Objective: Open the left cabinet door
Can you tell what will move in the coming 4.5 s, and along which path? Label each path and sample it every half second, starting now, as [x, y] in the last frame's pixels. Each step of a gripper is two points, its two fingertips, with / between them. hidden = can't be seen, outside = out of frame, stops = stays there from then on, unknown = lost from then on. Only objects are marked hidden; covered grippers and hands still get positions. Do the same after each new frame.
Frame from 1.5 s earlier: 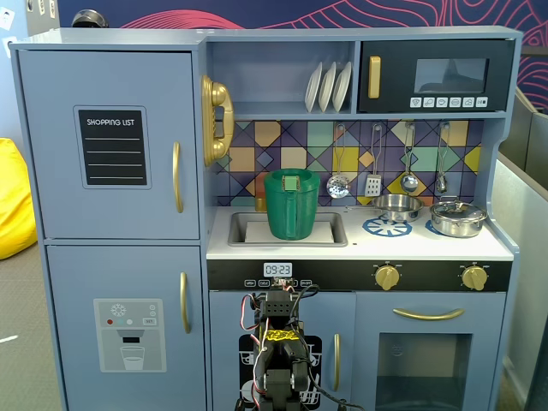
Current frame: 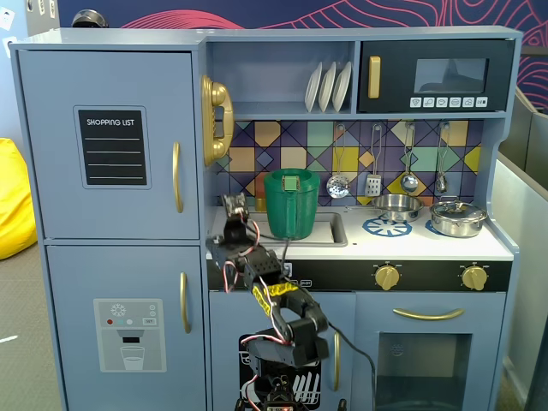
blue cabinet door with shopping list: [110, 145] [110, 145] [110, 145] [106, 150] [102, 153] [101, 153] [100, 154] [86, 160] [70, 166] [70, 166]
gripper: [221, 236]/[219, 236] [201, 198]/[199, 199] [182, 176]/[173, 179] [154, 173]/[142, 179] [137, 184]/[128, 191] [177, 172]/[168, 177] [212, 176]/[204, 179] [152, 193]/[146, 198] [176, 197]/[171, 199] [279, 296]/[273, 296]

